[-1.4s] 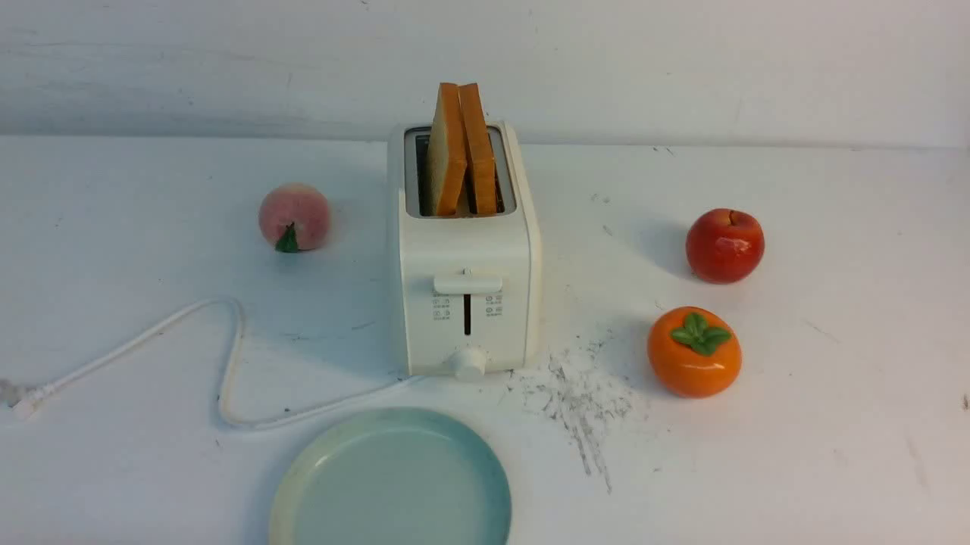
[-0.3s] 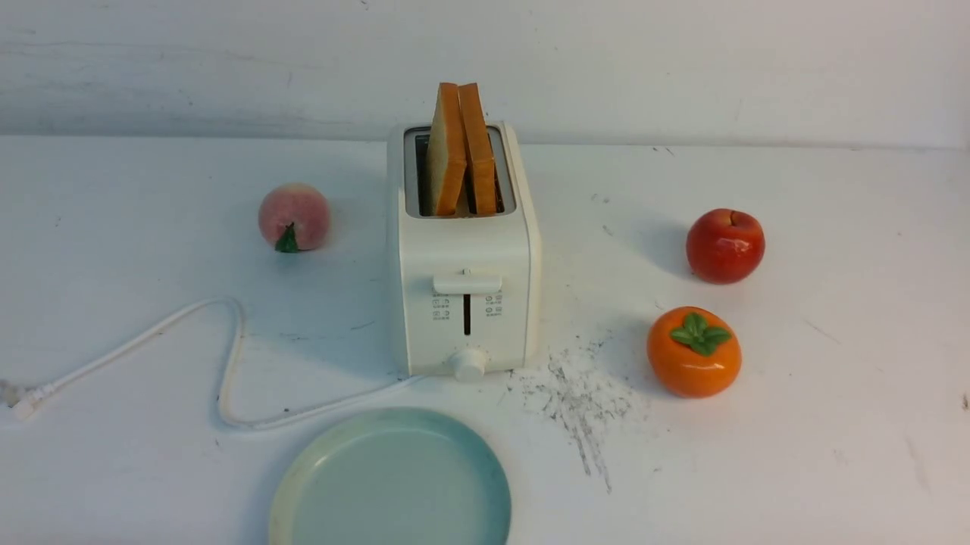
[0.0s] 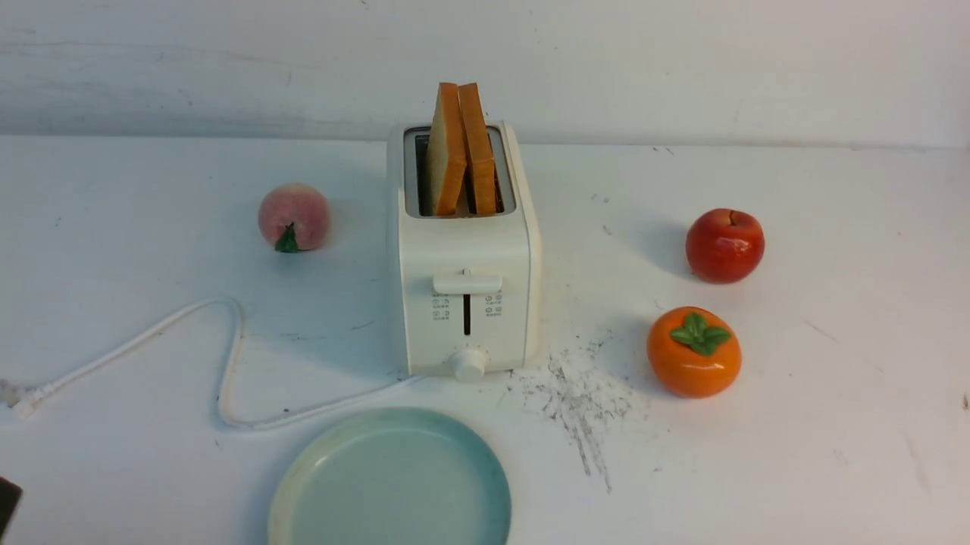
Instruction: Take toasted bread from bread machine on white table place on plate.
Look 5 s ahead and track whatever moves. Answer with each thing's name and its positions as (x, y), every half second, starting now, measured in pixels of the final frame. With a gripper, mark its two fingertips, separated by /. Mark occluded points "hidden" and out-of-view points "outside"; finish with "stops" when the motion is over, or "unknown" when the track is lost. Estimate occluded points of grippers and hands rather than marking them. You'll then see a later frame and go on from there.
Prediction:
toast slice: (446, 156) (446, 156) (446, 156) (446, 156) (446, 156) (446, 156) (444, 155) (434, 159) (419, 197) (388, 390) (399, 467)
robot's left gripper: outside/(8, 497) outside outside (131, 386)/(131, 386) (309, 235)/(309, 235) (438, 175)/(448, 175) (423, 174)/(473, 181) (436, 151)/(446, 152) (363, 14)/(377, 18) (330, 442)/(342, 447) (372, 478)/(383, 482)
robot's right gripper: outside outside outside outside outside (947, 433)/(949, 433) (948, 413)/(950, 413) (947, 411)/(950, 412) (946, 412)/(951, 413) (944, 418)/(951, 419) (942, 429)/(949, 430)

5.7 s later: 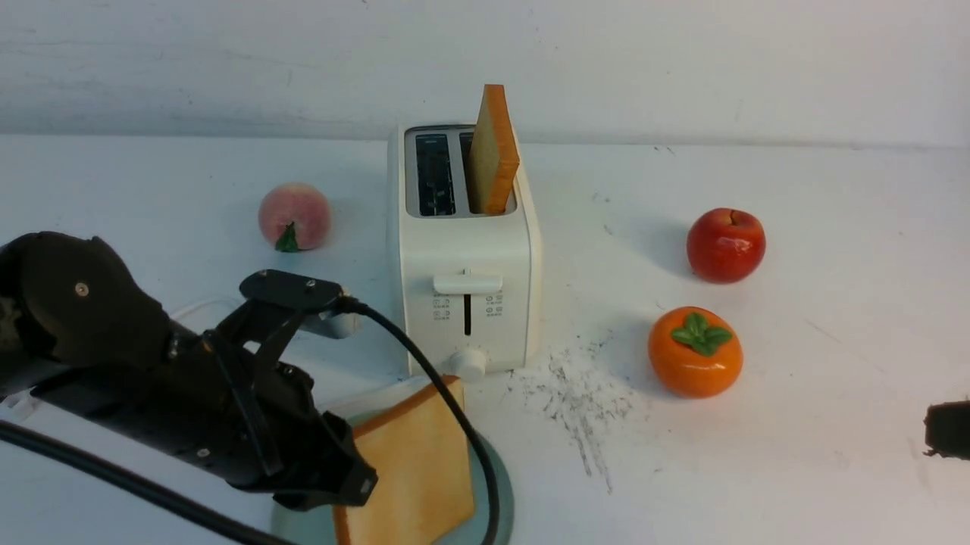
toast slice: (405, 472) (363, 487) (356, 492) stops
toast slice: (493, 154) (493, 154) (493, 154) (493, 154) (497, 133) (517, 27) (420, 367) (395, 438) (388, 443) (405, 455) (440, 471)
robot's left gripper: (349, 478)/(369, 488) (302, 444)/(353, 466) (169, 403)/(173, 404) outside outside outside outside outside outside outside outside
robot's right gripper: (933, 427)/(941, 428) (915, 308)/(923, 309) (644, 218)/(651, 217) (523, 127)/(571, 123) (496, 161)/(528, 160) outside (444, 368)/(456, 364) (425, 395)/(438, 396) (376, 433)/(407, 430) (428, 489)/(470, 465) (564, 521)/(603, 488)

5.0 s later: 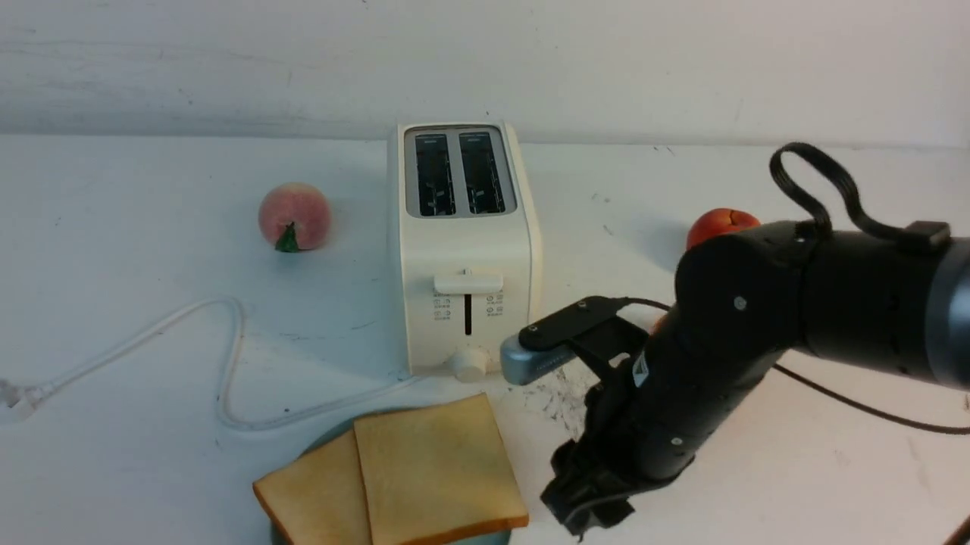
robot's right gripper: (564, 521)/(603, 488) (849, 247)/(849, 246) outside outside outside outside outside outside outside outside outside

